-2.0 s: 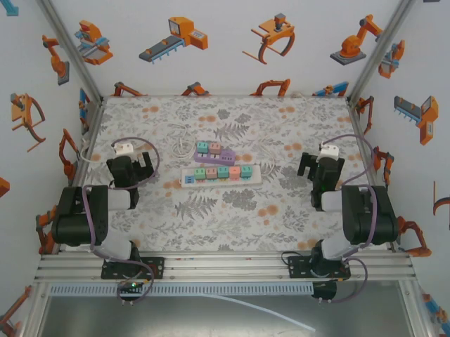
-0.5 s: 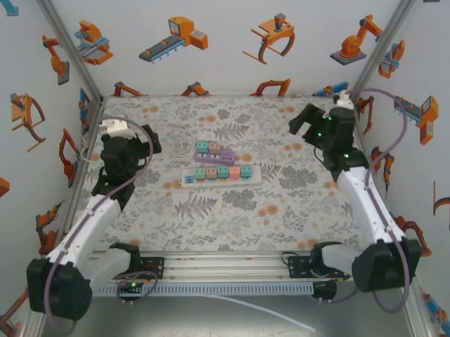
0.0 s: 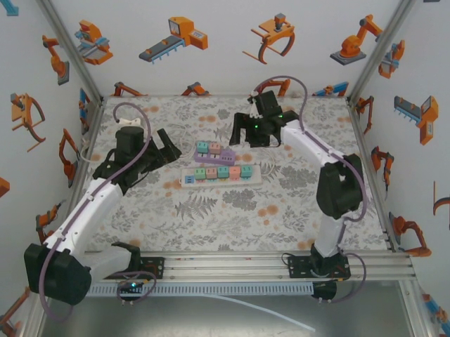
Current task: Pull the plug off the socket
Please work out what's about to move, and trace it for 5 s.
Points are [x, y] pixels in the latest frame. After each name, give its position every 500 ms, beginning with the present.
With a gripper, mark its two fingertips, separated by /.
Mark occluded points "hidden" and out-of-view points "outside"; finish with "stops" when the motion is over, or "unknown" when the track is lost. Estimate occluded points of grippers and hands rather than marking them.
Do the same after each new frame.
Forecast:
robot's left gripper: [152, 151]/[173, 142] [157, 155]/[178, 145] [164, 168]/[184, 158] [168, 168]/[184, 158] [175, 173]/[185, 167] [170, 175]/[183, 168] [168, 174]/[181, 167] [169, 177]/[183, 170] [170, 178]/[183, 172] [171, 181]/[183, 175] [175, 179]/[185, 174]
robot's right gripper: [233, 131]/[250, 134] [233, 144]/[250, 149] [253, 156]/[268, 162] [250, 160]/[262, 165] [247, 161]/[259, 164] [249, 160]/[264, 162] [245, 166]/[256, 151] [235, 178]/[236, 160] [235, 184]/[235, 174] [234, 181]/[234, 173] [234, 181]/[234, 173]

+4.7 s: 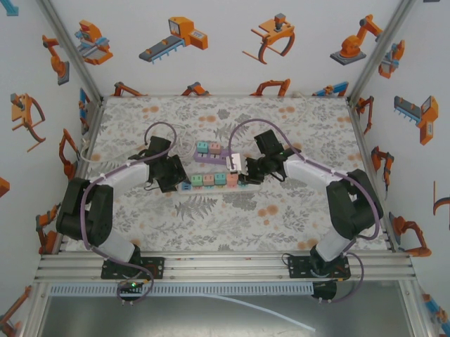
teal plug: [244, 179] [244, 179] [244, 179] [244, 179] [244, 177] [246, 170] [248, 163] [258, 176] [263, 200] [263, 207] [262, 206]
robot's left gripper: [173, 180]/[184, 174] [175, 179]/[185, 173] [175, 179]/[185, 173] [175, 178]/[185, 173] [175, 178]/[185, 173] [175, 178]/[185, 173] [158, 169]/[176, 161] [157, 155]/[178, 150] [162, 160]/[183, 159] stops
robot's right gripper: [234, 181]/[234, 173] [234, 180]/[233, 172] [234, 180]/[234, 173] [234, 178]/[234, 171] [234, 178]/[234, 171] [233, 171]/[234, 163] [237, 149]/[242, 144] [265, 155]/[270, 157] [270, 191]/[275, 194] [262, 189]/[267, 193] [261, 189]/[266, 192]

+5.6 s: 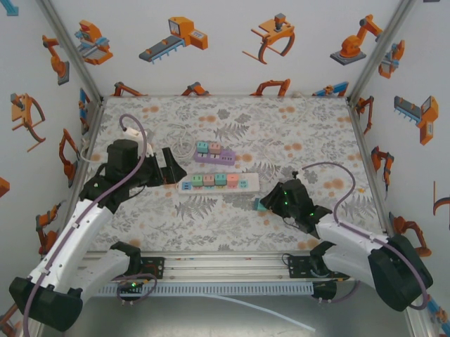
salmon pink plug: [232, 180] [232, 180] [232, 180] [232, 180] [232, 180] [232, 180] [232, 179] [233, 176] [236, 166] [243, 153] [258, 160]
robot's left gripper: [159, 164]/[180, 161] [157, 170]/[177, 162] [161, 170]/[177, 163] [164, 178]/[179, 173] [167, 180]/[182, 175] [169, 179]/[182, 175] [171, 180]/[183, 175] [171, 179]/[184, 175] [171, 179]/[184, 175] [164, 176]/[181, 171] [166, 154]/[187, 153]
robot's right gripper: [268, 191]/[275, 196] [265, 166]/[275, 165] [237, 183]/[241, 172] [225, 183]/[226, 173] [223, 183]/[223, 172] [222, 181]/[223, 173] [222, 181]/[222, 173] [223, 178]/[224, 171] [226, 165]/[228, 157] [237, 146]/[242, 139] [266, 141]/[272, 140]

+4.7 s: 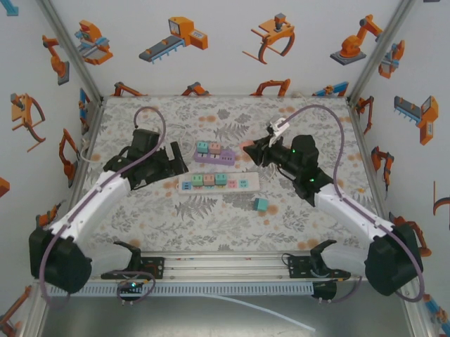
salmon pink plug: [247, 147] [266, 168] [261, 207] [260, 215] stops
robot's left gripper: [161, 165]/[182, 159] [174, 156]/[192, 159] [179, 158]/[196, 164] [180, 159]/[198, 164] [180, 158]/[198, 163] [180, 159]/[198, 163] [175, 158]/[195, 161] [151, 162]/[175, 157] [150, 173]/[171, 164] [161, 176]/[179, 168] [166, 180]/[182, 174]
robot's right gripper: [246, 138]/[252, 133] [275, 156]/[280, 157] [270, 193]/[274, 198] [270, 207]/[274, 212] [268, 206]/[272, 211] [269, 206]/[274, 214] [270, 198]/[278, 205] [247, 176]/[260, 170] [221, 182]/[224, 167] [216, 182]/[217, 169] [212, 182]/[213, 172]

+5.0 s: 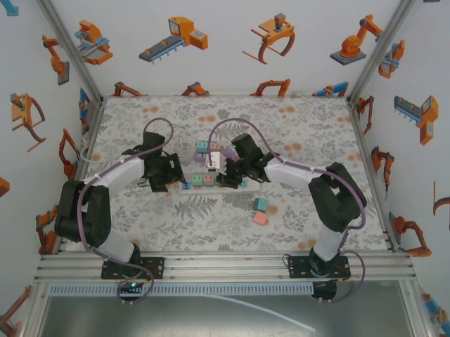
teal plug: [220, 179] [220, 179] [219, 180] [219, 180] [219, 179] [221, 172] [227, 158] [245, 152] [272, 176] [278, 193] [271, 194]
robot's left gripper: [167, 180]/[182, 174] [170, 182]/[182, 177] [173, 181]/[183, 177] [173, 181]/[182, 177] [173, 181]/[182, 177] [174, 180]/[183, 176] [163, 182]/[180, 175] [158, 160]/[179, 154] [176, 158]/[193, 161] [186, 158]/[201, 165] [189, 160]/[205, 167]
robot's right gripper: [212, 182]/[213, 172] [212, 180]/[213, 173] [211, 179]/[212, 172] [211, 178]/[212, 171] [212, 177]/[213, 170] [215, 170]/[216, 162] [219, 154]/[222, 147] [250, 141]/[256, 140] [281, 167]/[286, 170] [289, 183]/[293, 189] [280, 185]/[284, 190]

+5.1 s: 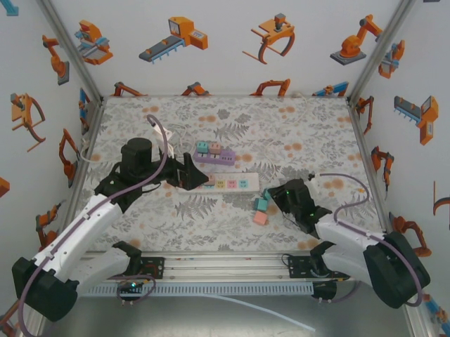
robot's left gripper: [189, 160]/[205, 166] [187, 160]/[204, 166] [175, 159]/[197, 162] [160, 160]/[184, 157] [154, 163]/[178, 156] [157, 172]/[179, 162] [160, 178]/[180, 167] [162, 182]/[180, 172] [169, 184]/[180, 178] [173, 182]/[180, 178] [174, 182]/[181, 178]
robot's right gripper: [279, 184]/[282, 190] [277, 186]/[282, 194] [284, 181]/[292, 192] [269, 153]/[283, 151] [231, 161]/[238, 147] [211, 170]/[214, 155] [203, 176]/[204, 165] [199, 179]/[199, 171] stops

